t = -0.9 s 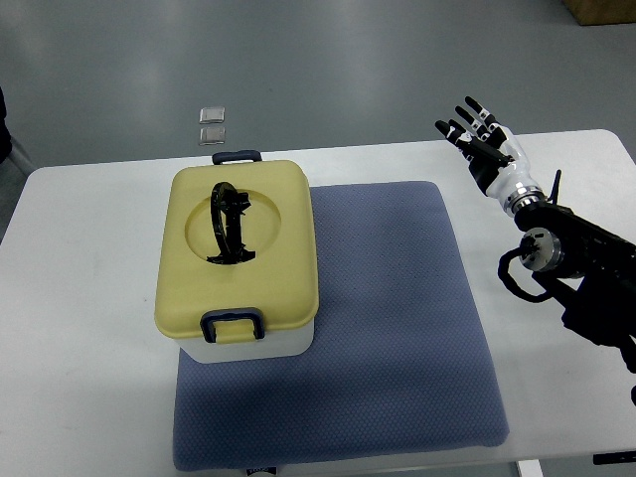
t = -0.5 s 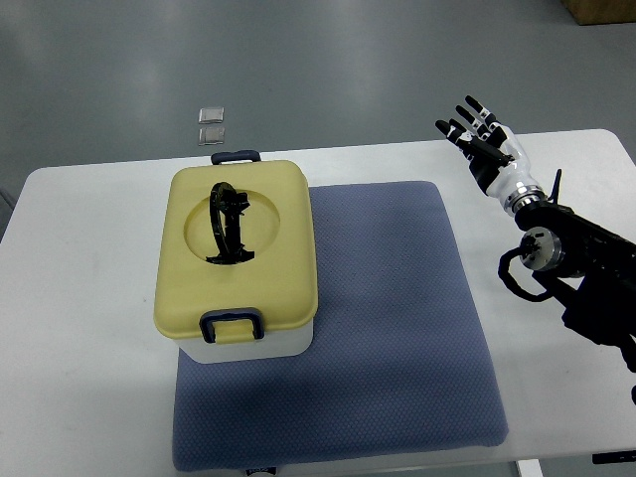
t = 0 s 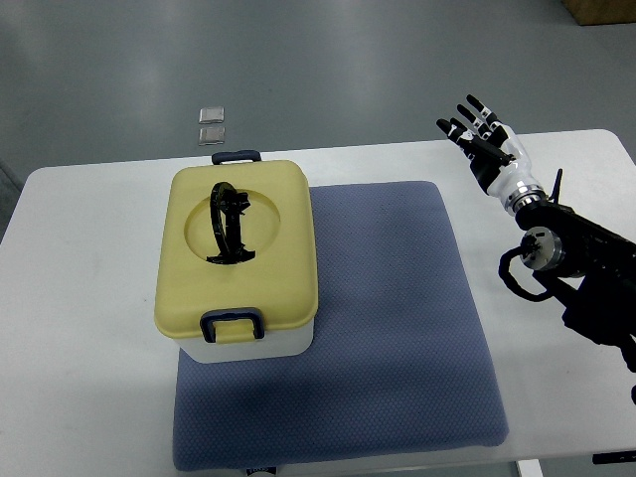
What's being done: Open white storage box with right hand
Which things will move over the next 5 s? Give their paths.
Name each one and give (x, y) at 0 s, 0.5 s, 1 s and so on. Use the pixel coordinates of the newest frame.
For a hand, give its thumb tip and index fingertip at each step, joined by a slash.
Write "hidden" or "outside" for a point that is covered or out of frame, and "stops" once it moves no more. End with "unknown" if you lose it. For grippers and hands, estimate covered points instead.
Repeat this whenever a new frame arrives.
yellow lid with black handle: (237, 245) (237, 245) (237, 245) (237, 245) (237, 245) (237, 245) (237, 245) (237, 246) (234, 248) (235, 222) (299, 152)
white and black robot hand: (439, 123)/(469, 97) (418, 106)/(436, 62) (397, 88)/(403, 26) (361, 104)/(324, 33) (305, 170)/(209, 126) (270, 211)/(175, 203) (251, 220)/(185, 226) (240, 220)/(205, 233) (233, 219)/(208, 234) (234, 191)/(208, 204) (306, 114)/(277, 119)
bystander's bare hand: outside outside outside (93, 100)/(101, 109) (72, 113)/(81, 122) (60, 123)/(70, 131) (57, 122)/(67, 131) (59, 120)/(68, 129) (61, 123)/(70, 131) stops

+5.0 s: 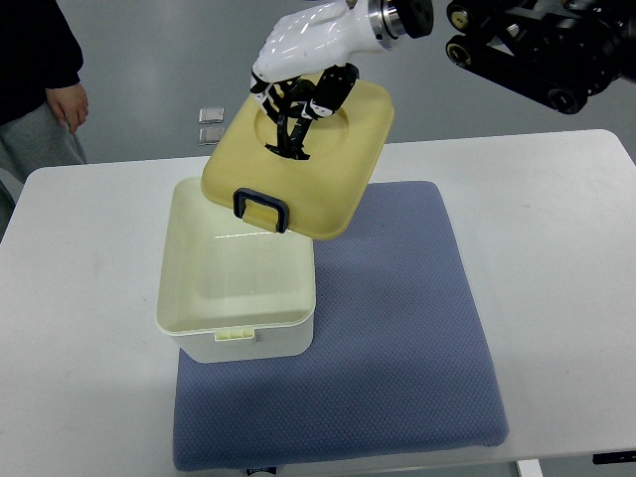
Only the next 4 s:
yellow lid with black handle: (299, 152) (392, 147) (404, 188) (412, 228) (408, 240) stops
white and black robot hand: (307, 113)/(277, 118) (408, 111)/(380, 116) (417, 156)/(392, 158) (424, 200)/(401, 199) (419, 216)/(397, 215) (404, 233)/(338, 194) (414, 190)/(382, 148) (425, 146)/(426, 103) (434, 110)/(462, 66)
bystander's bare hand: (63, 124)/(73, 132) (63, 124)/(73, 133) (63, 124)/(72, 133) (61, 124)/(71, 133) (65, 119)/(73, 128) (75, 114)/(82, 123) (77, 101)/(85, 110) (79, 88)/(87, 96) (81, 78)/(88, 84)

